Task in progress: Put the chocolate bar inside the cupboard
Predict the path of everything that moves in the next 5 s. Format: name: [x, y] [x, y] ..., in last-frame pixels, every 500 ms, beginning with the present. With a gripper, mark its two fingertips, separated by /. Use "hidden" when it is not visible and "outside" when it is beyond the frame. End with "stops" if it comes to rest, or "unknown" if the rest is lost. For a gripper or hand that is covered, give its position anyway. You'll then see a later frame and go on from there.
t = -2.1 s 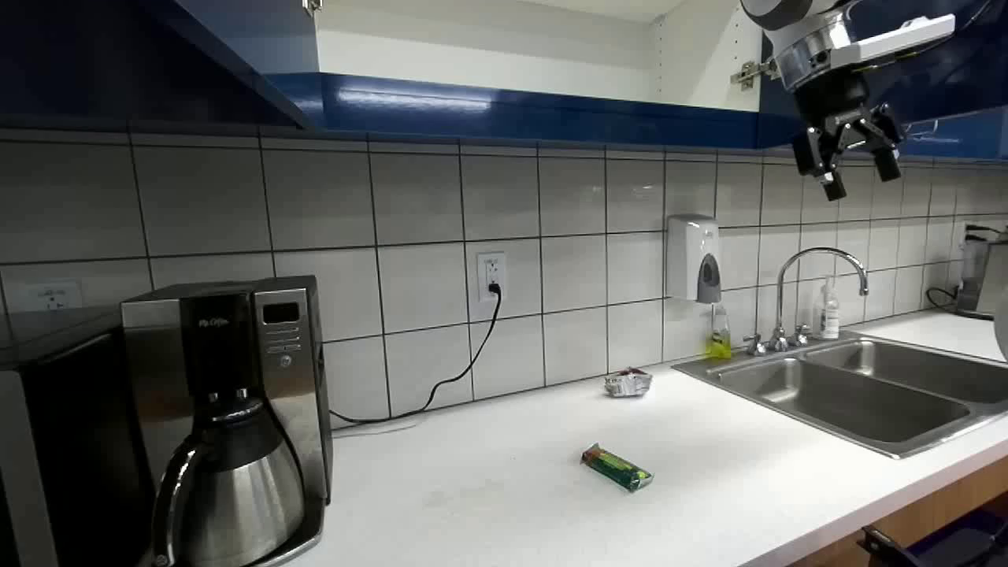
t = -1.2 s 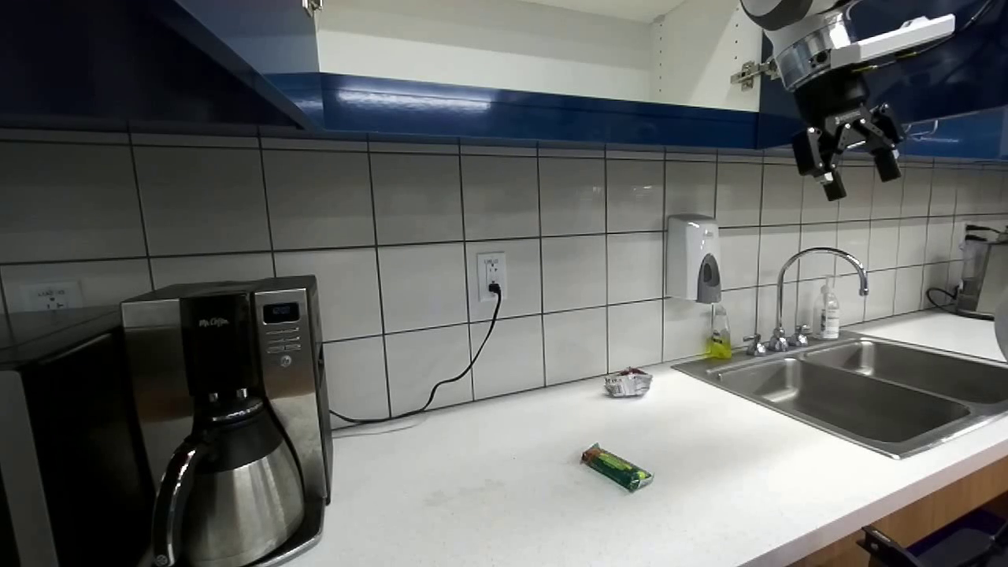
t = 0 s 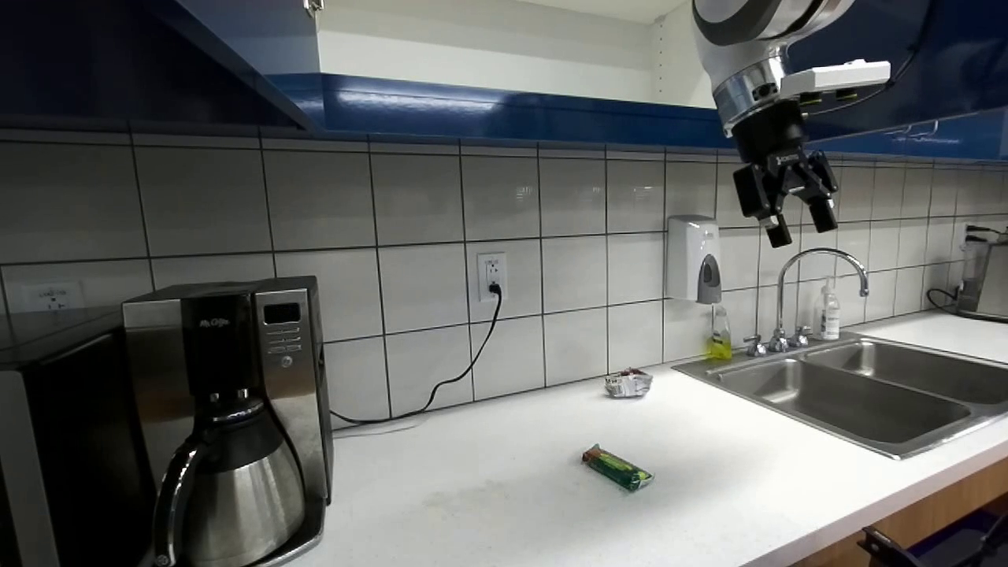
gripper: [824, 231]/[785, 245] [813, 258]/[773, 273] [788, 307]/[748, 324] [763, 365]/[725, 385] [732, 406]/[693, 429] [702, 424]/[662, 446] [672, 432]/[632, 452] [653, 437]/[613, 457] [649, 444]/[609, 464] [649, 444]/[610, 464] [636, 444]/[597, 464]

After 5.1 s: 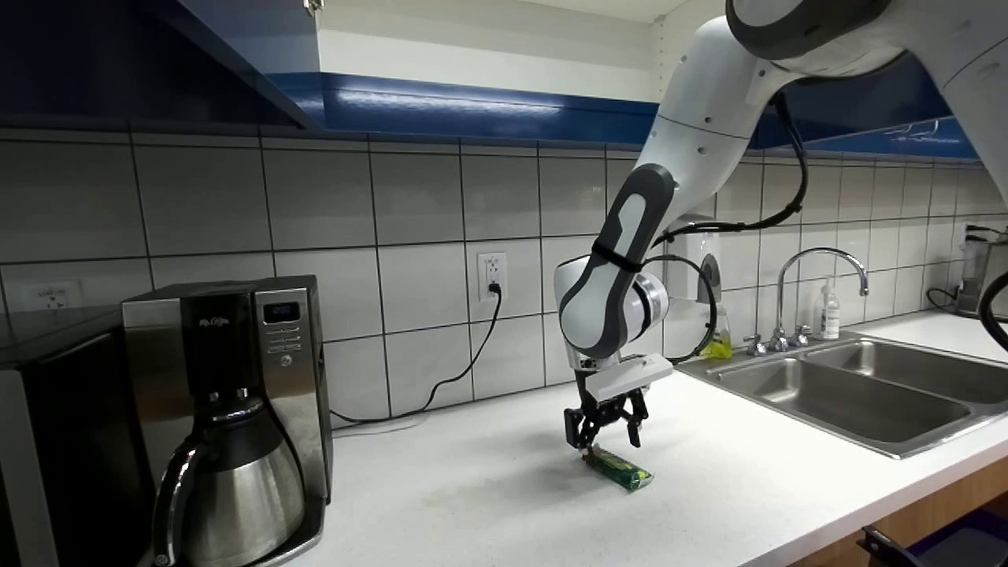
green-wrapped chocolate bar: [616, 468] [616, 468] [616, 468] [616, 468] [619, 468] [621, 468] [613, 463] [599, 449] [600, 436] [614, 435] [634, 437]
gripper: [633, 445]/[594, 465] [629, 451]/[590, 471] [638, 448]/[599, 467] [640, 455]/[601, 475] [631, 464]/[606, 477] [625, 467]/[608, 476] [620, 466]/[601, 475] [603, 447]/[585, 454] [604, 435]/[586, 442] [618, 433]/[599, 441] [637, 436]/[618, 445]

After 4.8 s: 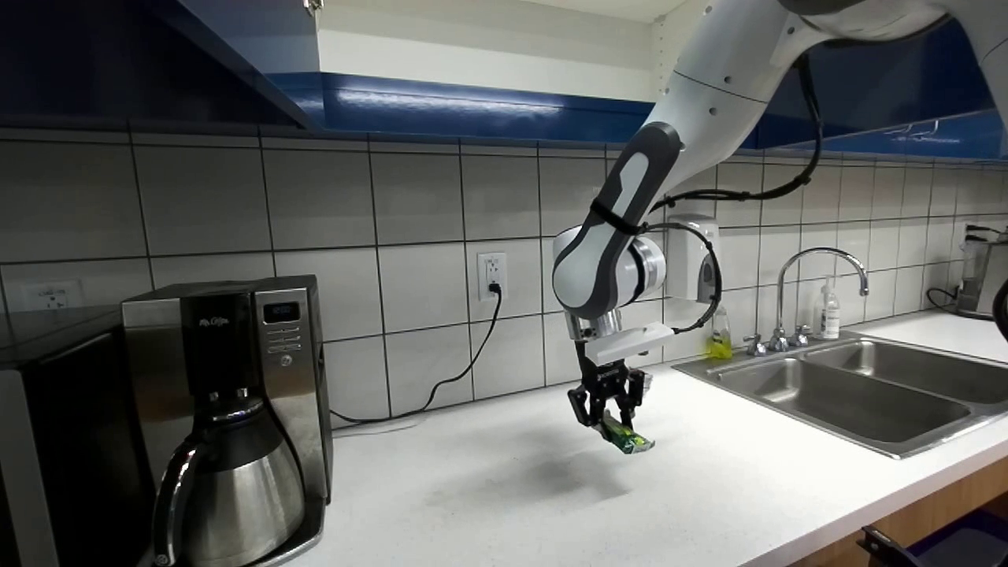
green-wrapped chocolate bar: [624, 435] [649, 440] [669, 441] [662, 420] [661, 395] [664, 360] [665, 319] [662, 282] [663, 247] [656, 207] [647, 165]
gripper: [627, 434]/[609, 442] [654, 440]/[635, 448] [673, 438]/[653, 447] [669, 418]/[649, 427] [661, 395]/[639, 402] [673, 362]/[651, 369] [673, 322]/[650, 329] [669, 285]/[646, 290] [671, 251]/[647, 256] [667, 210]/[642, 213] [655, 171]/[630, 173]

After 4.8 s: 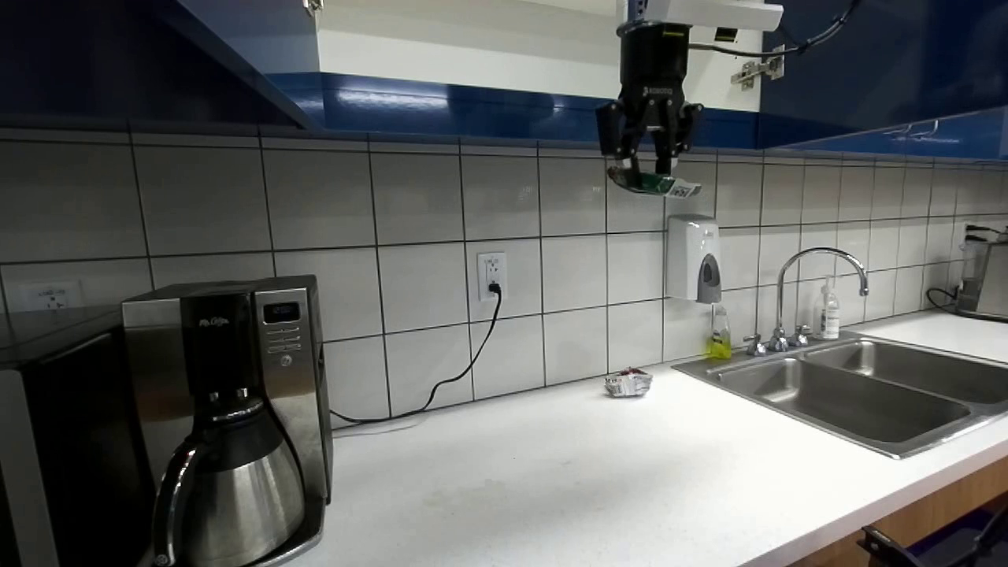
green-wrapped chocolate bar: [652, 183] [640, 139] [627, 96] [598, 84] [577, 74] [561, 61] [545, 49] [534, 54] [525, 64] [516, 75] [511, 81]
gripper: [659, 189]/[634, 191] [651, 133]/[626, 133] [633, 102]/[608, 100] [605, 91]/[580, 87] [573, 87]/[549, 83] [563, 65]/[539, 59] [550, 55]/[526, 48] [544, 51]/[520, 44] [532, 73]/[510, 66] [520, 84]/[498, 78] [513, 90]/[492, 83]

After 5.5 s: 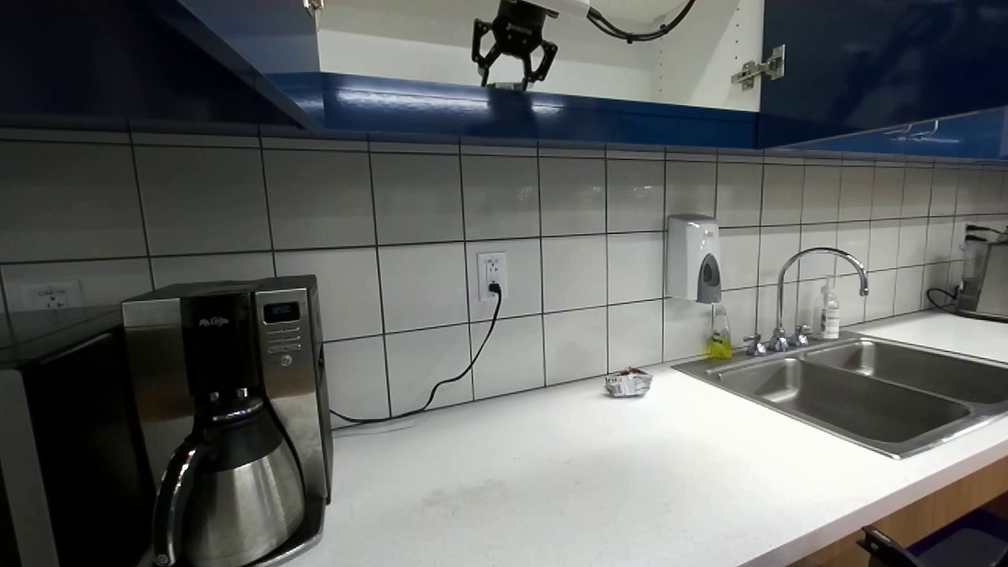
gripper: [518, 101]/[484, 93] [524, 99]/[478, 88] [529, 98]/[483, 87] [535, 98]/[489, 87] [550, 97]/[503, 88] [560, 94]/[512, 85] [560, 91]/[513, 81] [564, 85]/[516, 74] [577, 77]/[527, 66] [599, 82]/[548, 71] [624, 125]/[575, 119]

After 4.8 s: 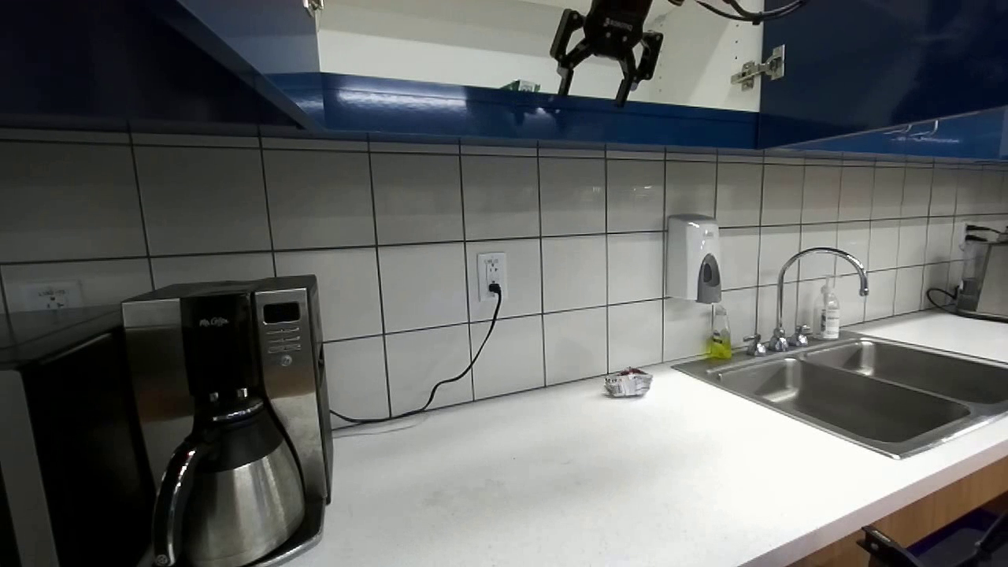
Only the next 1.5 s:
gripper: [615, 106]/[564, 98] [635, 154]/[587, 152] [654, 222]/[609, 226] [677, 275]/[633, 285]

